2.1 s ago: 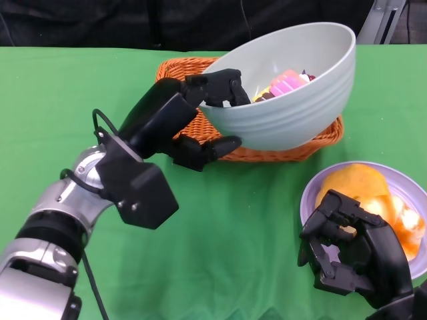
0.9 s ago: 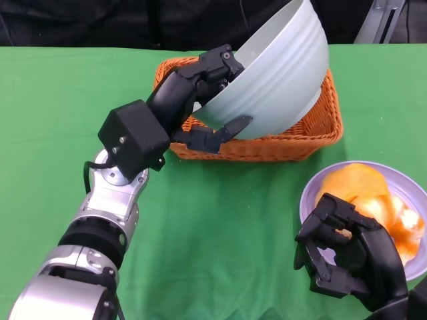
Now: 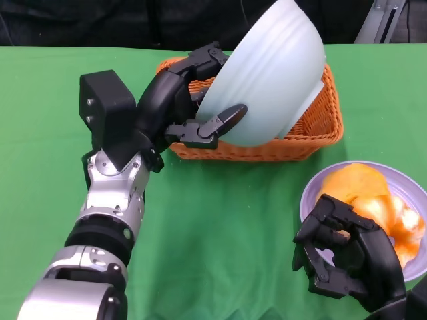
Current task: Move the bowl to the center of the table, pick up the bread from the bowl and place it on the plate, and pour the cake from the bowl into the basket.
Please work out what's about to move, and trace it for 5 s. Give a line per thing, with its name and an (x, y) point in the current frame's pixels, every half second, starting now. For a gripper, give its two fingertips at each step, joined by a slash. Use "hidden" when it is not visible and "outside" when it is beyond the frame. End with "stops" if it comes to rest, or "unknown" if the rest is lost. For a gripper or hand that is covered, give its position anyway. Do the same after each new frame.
pale blue bowl: (265, 77) (256, 75) (254, 75) (252, 74) (250, 72) (249, 70) (247, 62) (246, 52) (244, 32) (246, 22) (245, 17)
left black robot gripper: (246, 107)/(240, 79) (236, 97)/(230, 77) (230, 91)/(223, 76) (224, 86)/(220, 73) (222, 81)/(218, 70) (219, 75)/(215, 67) (217, 62)/(213, 55) (216, 47)/(212, 41) (209, 17)/(207, 16) (209, 4)/(207, 5) (206, 0)/(205, 1)

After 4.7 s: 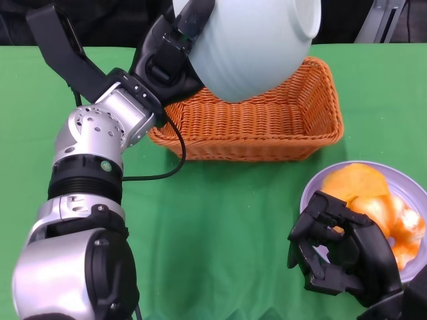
pale blue bowl: (246, 19) (244, 16) (246, 15) (246, 14) (252, 4) (256, 6) (253, 7) (248, 17) (243, 27) (244, 25) (249, 16)
right black robot gripper: (298, 241)/(289, 267) (298, 241)/(289, 267) (298, 241)/(289, 268) (300, 241)/(290, 268) (301, 247)/(291, 274) (304, 250)/(294, 277) (304, 251)/(294, 278) (302, 251)/(292, 279) (300, 252)/(291, 280) (299, 255)/(290, 282) (298, 258)/(288, 285)

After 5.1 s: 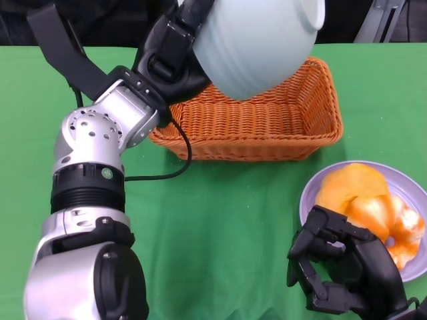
pale blue bowl: (250, 15) (259, 18) (269, 21) (278, 24) (252, 23) (234, 20) (231, 17) (239, 17) (253, 14) (254, 36) (250, 73)
left black robot gripper: (209, 0)/(209, 0) (227, 15)/(224, 7) (245, 30)/(240, 13) (263, 45)/(255, 20) (222, 17)/(218, 8) (193, 0)/(193, 0) (188, 0)/(189, 0) (212, 5)/(207, 1) (243, 36)/(233, 14) (235, 86)/(234, 57) (214, 139)/(227, 116)
right black robot gripper: (298, 259)/(288, 286) (298, 259)/(289, 287) (298, 260)/(289, 287) (298, 261)/(290, 288) (298, 260)/(289, 288) (298, 260)/(289, 287) (298, 260)/(289, 287) (298, 258)/(289, 285) (298, 254)/(289, 281) (298, 250)/(290, 277) (300, 246)/(291, 273)

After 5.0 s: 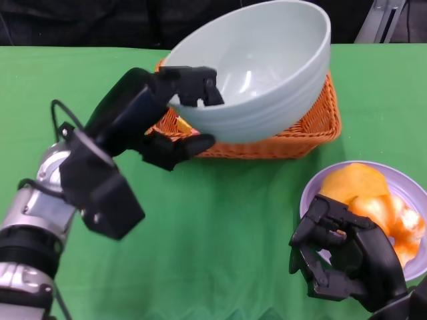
pale blue bowl: (250, 73) (209, 78) (195, 107) (192, 165) (193, 198) (194, 213) (196, 228) (194, 229) (191, 231) (191, 229) (199, 216)
left black robot gripper: (214, 139)/(227, 116) (180, 158)/(194, 146) (155, 186)/(166, 182) (147, 237)/(159, 235) (146, 266)/(157, 264) (148, 280)/(160, 276) (150, 293)/(162, 289) (153, 299)/(172, 288) (156, 305)/(182, 288) (160, 307)/(191, 280) (161, 300)/(195, 247)
right black robot gripper: (300, 246)/(291, 273) (305, 242)/(296, 269) (306, 240)/(298, 267) (311, 238)/(301, 265) stops

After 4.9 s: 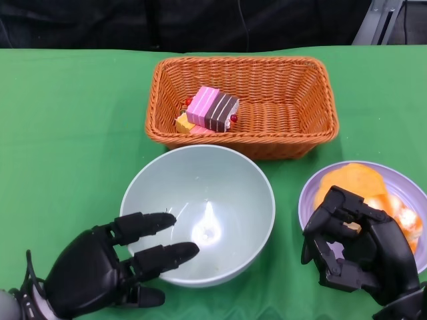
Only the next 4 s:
left black robot gripper: (164, 298)/(198, 249) (147, 308)/(184, 242) (143, 276)/(160, 192) (151, 231)/(158, 173) (158, 208)/(166, 190) (168, 205)/(176, 215) (176, 207)/(183, 232) (177, 211)/(185, 241) (177, 214)/(184, 245)
right black robot gripper: (312, 235)/(302, 263) (312, 237)/(302, 265) (312, 237)/(302, 265) (314, 234)/(303, 262) (317, 226)/(305, 254) (318, 217)/(305, 245) (314, 214)/(301, 242) (309, 217)/(296, 244) (306, 220)/(294, 246)

